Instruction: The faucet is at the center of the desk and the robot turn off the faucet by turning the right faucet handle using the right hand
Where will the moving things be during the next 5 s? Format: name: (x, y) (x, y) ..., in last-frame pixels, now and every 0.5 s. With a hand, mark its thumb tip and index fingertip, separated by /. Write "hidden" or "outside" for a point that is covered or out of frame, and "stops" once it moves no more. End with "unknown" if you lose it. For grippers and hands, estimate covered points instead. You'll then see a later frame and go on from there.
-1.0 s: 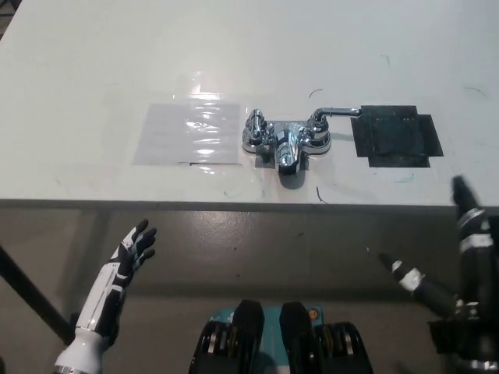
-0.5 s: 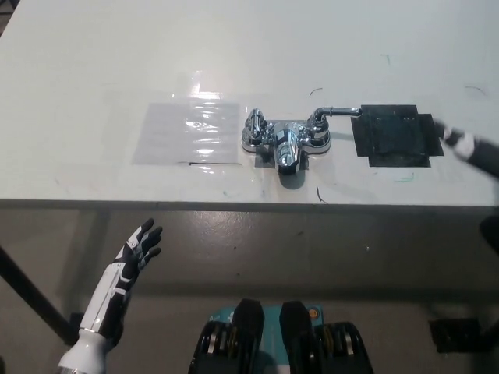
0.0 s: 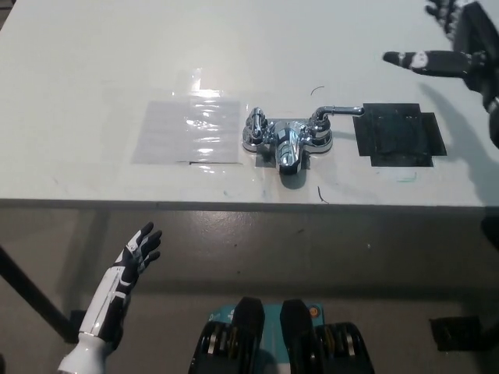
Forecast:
chrome faucet lever handle: (332, 116) (332, 116) (332, 116) (332, 116) (332, 116) (330, 116) (326, 119) (322, 121) (317, 122) (317, 124) (313, 124)
left robot hand: (136, 243)/(152, 223) (138, 252)/(154, 231) (144, 253)/(160, 233) (144, 253)/(160, 233) (145, 252)/(161, 232) (145, 249)/(161, 228) stops
right robot hand: (384, 57)/(429, 0) (334, 69)/(353, 2) (331, 105)/(347, 51) (320, 116)/(336, 65) (309, 117)/(325, 67) (306, 119)/(320, 70) (299, 141)/(306, 88) (292, 137)/(303, 84) (277, 125)/(302, 73) (271, 123)/(311, 76) (272, 131)/(319, 81)

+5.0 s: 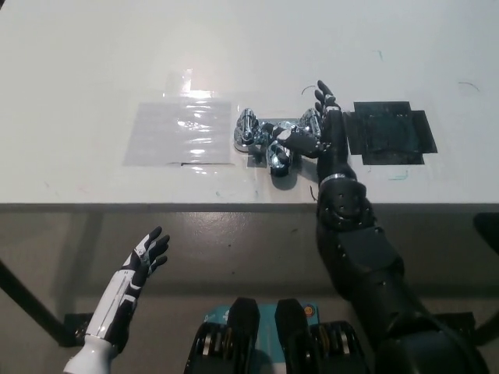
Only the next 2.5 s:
left robot hand: (144, 248)/(161, 228) (143, 241)/(160, 221) (142, 240)/(158, 220) (143, 240)/(159, 220) (134, 231)/(150, 211) (129, 229)/(146, 209)
right robot hand: (272, 131)/(319, 81) (260, 107)/(328, 63) (317, 52)/(411, 7) (417, 129)/(497, 109) (369, 282)/(440, 201) (344, 305)/(401, 234)

